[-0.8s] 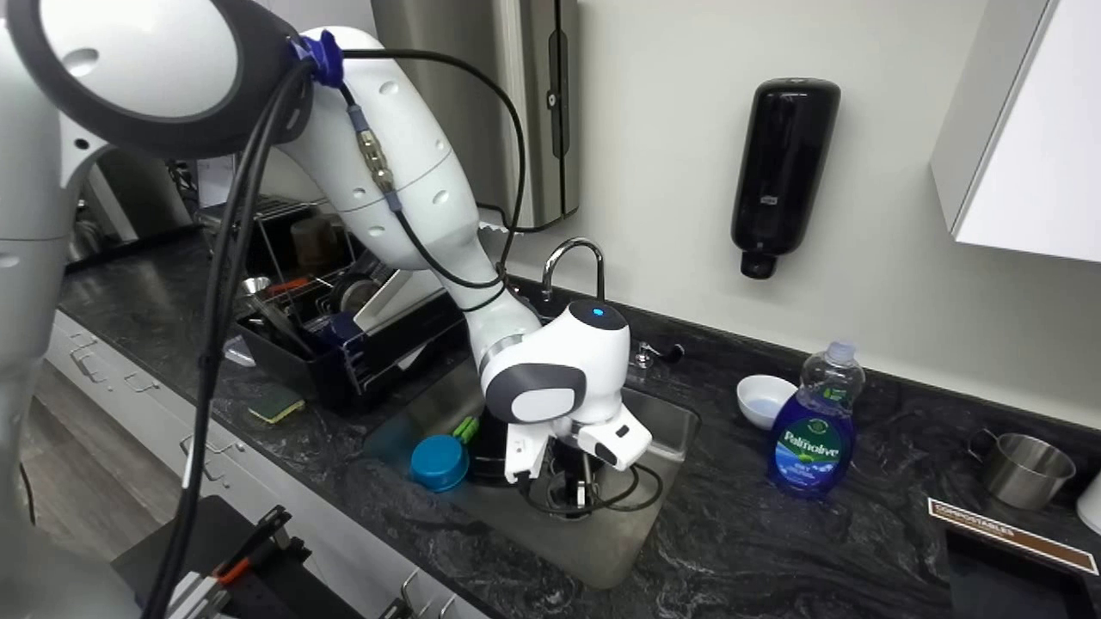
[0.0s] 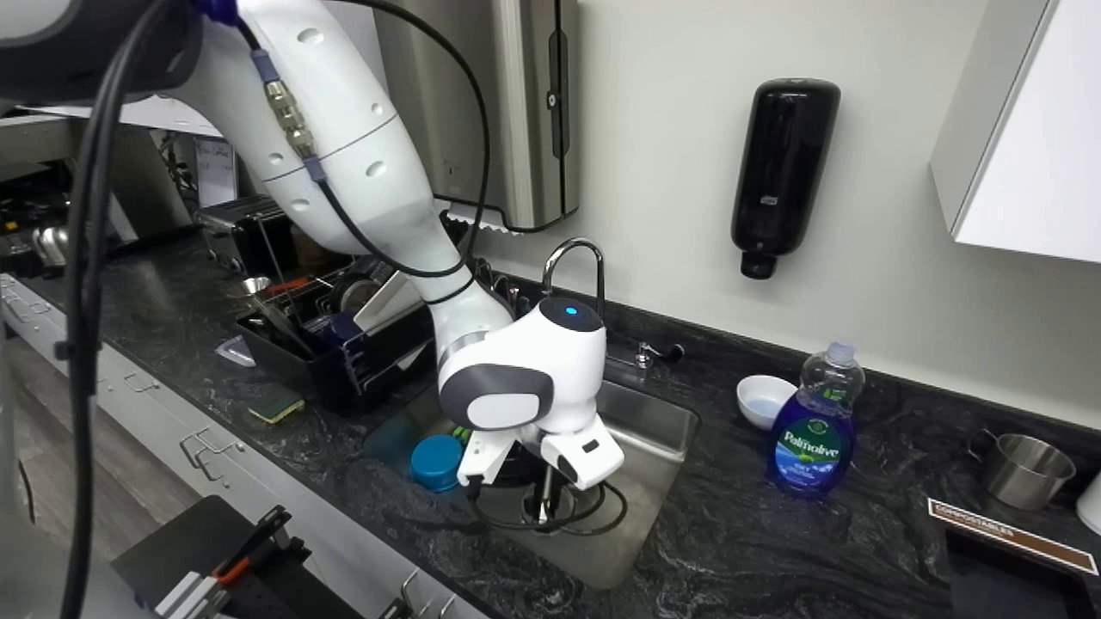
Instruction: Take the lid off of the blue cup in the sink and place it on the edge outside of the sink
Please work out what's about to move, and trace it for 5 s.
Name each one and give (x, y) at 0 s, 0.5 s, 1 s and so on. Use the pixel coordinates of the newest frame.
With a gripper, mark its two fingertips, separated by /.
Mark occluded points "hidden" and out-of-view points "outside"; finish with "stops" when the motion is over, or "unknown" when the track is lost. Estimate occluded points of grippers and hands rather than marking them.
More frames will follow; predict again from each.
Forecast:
clear round lid: (547, 500) (536, 511) (525, 522) (514, 533) (506, 540) (502, 543) hidden hidden hidden hidden (499, 545)
gripper: (547, 528)/(547, 525) (529, 538)/(530, 535) (516, 554)/(517, 550) (504, 563)/(505, 560) (492, 572)/(494, 569) (478, 593)/(494, 560) (463, 609)/(493, 550) outside/(493, 561) (473, 613)/(506, 550) (491, 592)/(521, 528) (510, 565)/(529, 501)

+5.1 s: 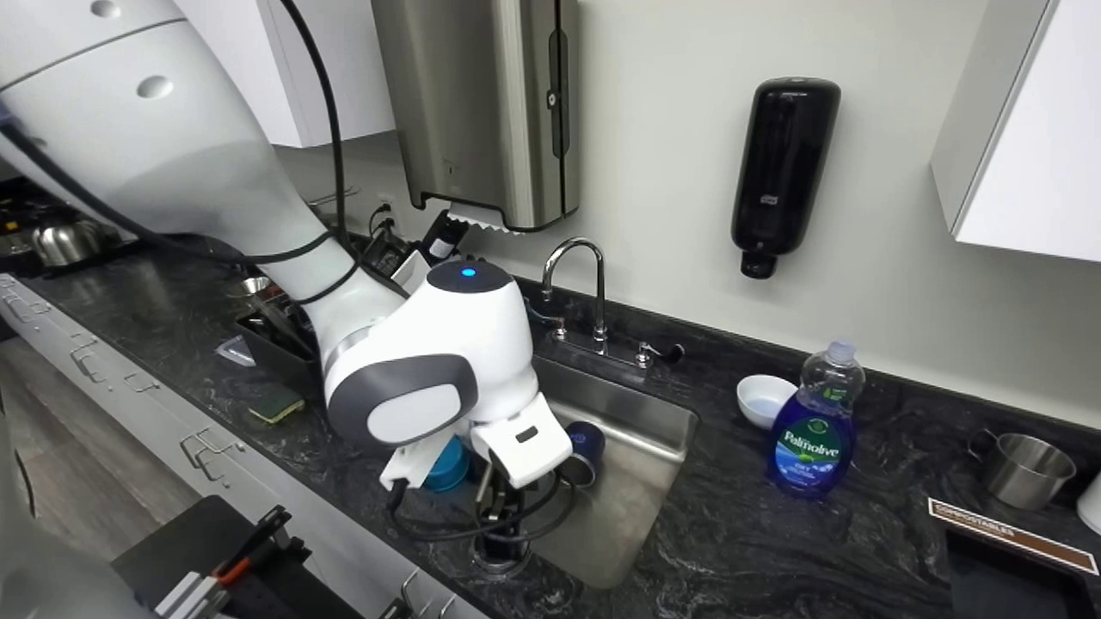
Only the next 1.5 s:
gripper: (518, 554)/(532, 490) (548, 492)/(542, 439) (565, 431)/(546, 393) (580, 413)/(552, 388)

